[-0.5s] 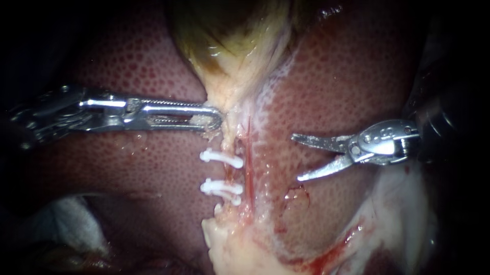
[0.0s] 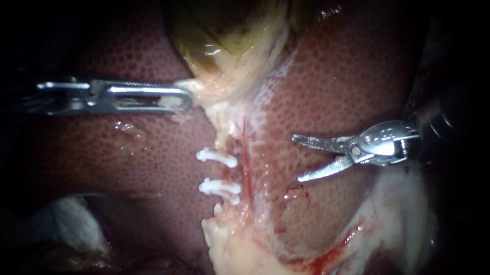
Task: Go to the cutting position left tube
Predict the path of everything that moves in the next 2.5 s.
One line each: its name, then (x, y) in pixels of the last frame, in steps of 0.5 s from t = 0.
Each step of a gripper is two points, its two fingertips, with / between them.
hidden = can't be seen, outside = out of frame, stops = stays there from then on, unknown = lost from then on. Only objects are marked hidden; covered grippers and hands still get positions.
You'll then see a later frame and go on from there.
tube with white clips: (224, 170) (211, 168) (212, 170) stops
left gripper: (191, 96)/(191, 103) (170, 79)/(168, 88) (175, 87)/(173, 95) (177, 89)/(175, 97) (179, 91)/(178, 99) (184, 94)/(182, 102)
right gripper: (292, 137)/(298, 180) (283, 141)/(289, 182) (223, 156)/(218, 192) (212, 158)/(205, 190) (204, 168)/(200, 202) (188, 166)/(186, 201)

